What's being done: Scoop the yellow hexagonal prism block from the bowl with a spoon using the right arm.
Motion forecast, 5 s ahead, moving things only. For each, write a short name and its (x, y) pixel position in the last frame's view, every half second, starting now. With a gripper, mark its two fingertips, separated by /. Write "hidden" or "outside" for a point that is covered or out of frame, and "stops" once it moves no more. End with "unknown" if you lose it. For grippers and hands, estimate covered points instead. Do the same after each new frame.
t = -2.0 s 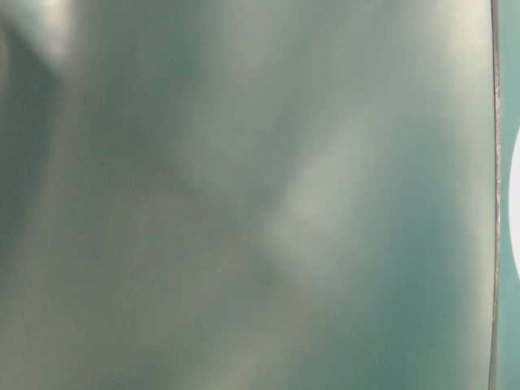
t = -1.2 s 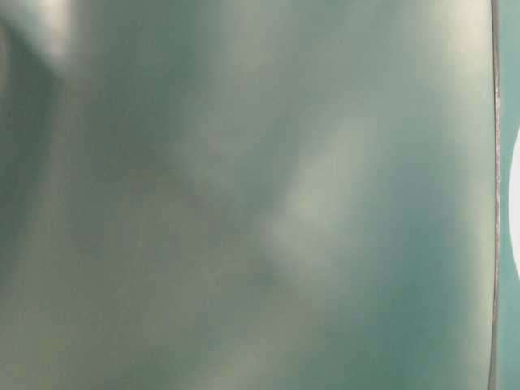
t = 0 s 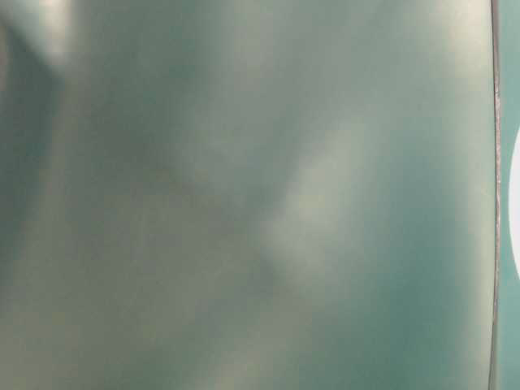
red plastic spoon: hidden hidden hidden hidden hidden (467, 42) (465, 86) (479, 96) hidden hidden hidden
robot's right gripper: outside outside outside outside outside outside (425, 77)/(436, 75) (457, 91)/(456, 84) (492, 92)/(486, 86) outside/(518, 111) (510, 184)/(503, 169)

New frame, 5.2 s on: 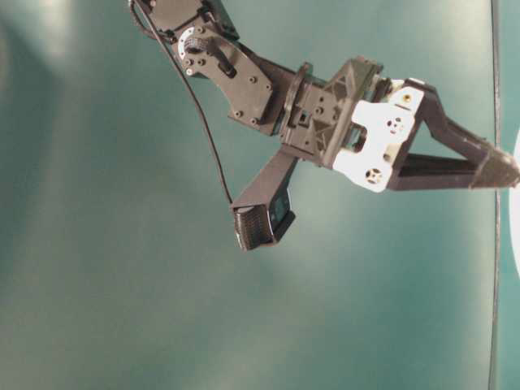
red plastic spoon: hidden (492, 199) (447, 146) (510, 115) (510, 152) (510, 189) (501, 211) (456, 218) (337, 210) (179, 191) (167, 177)
yellow hexagonal block: hidden hidden hidden hidden hidden hidden hidden (464, 296) (362, 275) (180, 239) (165, 223)
robot's right gripper: (503, 198)/(497, 181) (448, 221)/(450, 202) (400, 133)/(407, 115) (506, 111)/(499, 92) outside (497, 215)/(491, 191) (476, 227)/(472, 203) (424, 227)/(426, 204) (316, 230)/(328, 210) (141, 175)/(172, 168) (126, 151)/(159, 146)

